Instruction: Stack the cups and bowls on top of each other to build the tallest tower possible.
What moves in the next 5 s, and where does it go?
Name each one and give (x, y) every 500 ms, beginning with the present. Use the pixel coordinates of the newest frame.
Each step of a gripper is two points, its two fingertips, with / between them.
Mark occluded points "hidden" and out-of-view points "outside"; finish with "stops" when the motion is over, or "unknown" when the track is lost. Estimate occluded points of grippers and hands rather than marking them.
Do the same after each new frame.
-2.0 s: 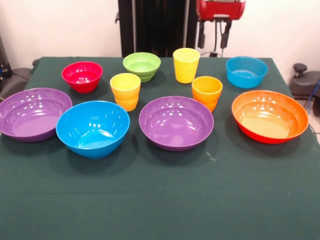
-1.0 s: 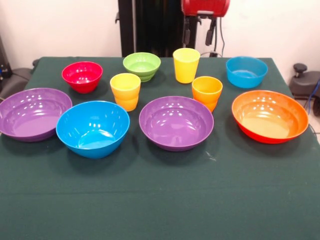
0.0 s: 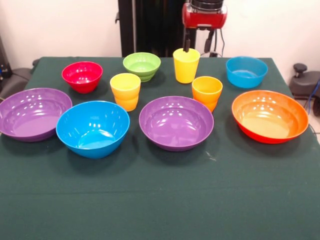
smooth yellow cup: (186, 65) (186, 65) (185, 64) (185, 64) (181, 58) (175, 58) (176, 57) (181, 51) (188, 45) (192, 57) (193, 72)
gripper: (206, 52)/(191, 52) (201, 57)/(187, 57) (199, 64)/(185, 63) (198, 64)/(185, 63) (195, 64)/(187, 63) (187, 61)/(187, 61) (188, 61)/(188, 61) (193, 53)/(193, 53) (201, 47)/(201, 47) (207, 61)/(207, 61) (208, 77)/(208, 77)

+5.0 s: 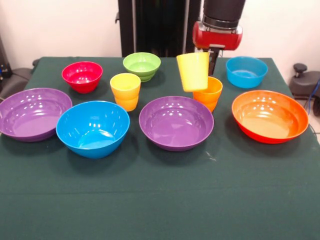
smooth yellow cup: (194, 71) (192, 78) (184, 80) (172, 91) (168, 100) (165, 102) (163, 104) (162, 107) (161, 108) (158, 111) (156, 112)
shallow purple bowl: (177, 124) (177, 124) (177, 124) (176, 123) (174, 120) (171, 121) (171, 122) stops
gripper: (208, 76)/(208, 76) (207, 82)/(207, 82) (199, 83)/(199, 83) (185, 94)/(185, 94) (181, 105)/(181, 105) (178, 110)/(178, 110) (176, 113)/(176, 113) (175, 117)/(175, 117) (177, 120)/(171, 119) (183, 125)/(166, 123) (182, 125)/(166, 123)

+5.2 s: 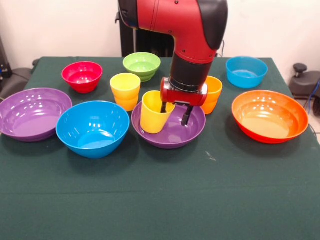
gripper: (182, 125)/(166, 123) (181, 123)/(165, 121) (180, 118)/(164, 115) (181, 109)/(165, 106) (181, 104)/(165, 101) (187, 90)/(170, 87) (193, 77)/(176, 74) (201, 72)/(184, 70) (206, 74)/(190, 70) (208, 79)/(192, 76) (208, 81)/(193, 78)

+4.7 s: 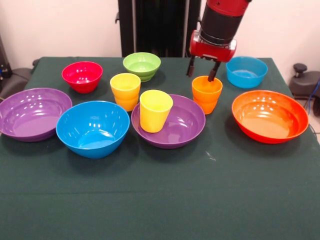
gripper: (209, 81)/(193, 77) (208, 82)/(193, 78) (208, 82)/(193, 78) (208, 82)/(193, 79) (211, 78)/(196, 74) (219, 71)/(203, 68) (224, 73)/(208, 69) (221, 79)/(205, 75) (222, 82)/(206, 78) (226, 82)/(210, 79) (226, 84)/(211, 80)

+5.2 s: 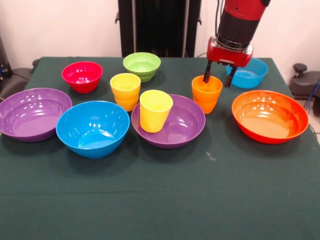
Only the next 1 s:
ribbed orange cup: (206, 94) (204, 91) (203, 88)
gripper: (225, 87)/(209, 83) (220, 96)/(205, 93) (218, 98)/(203, 95)

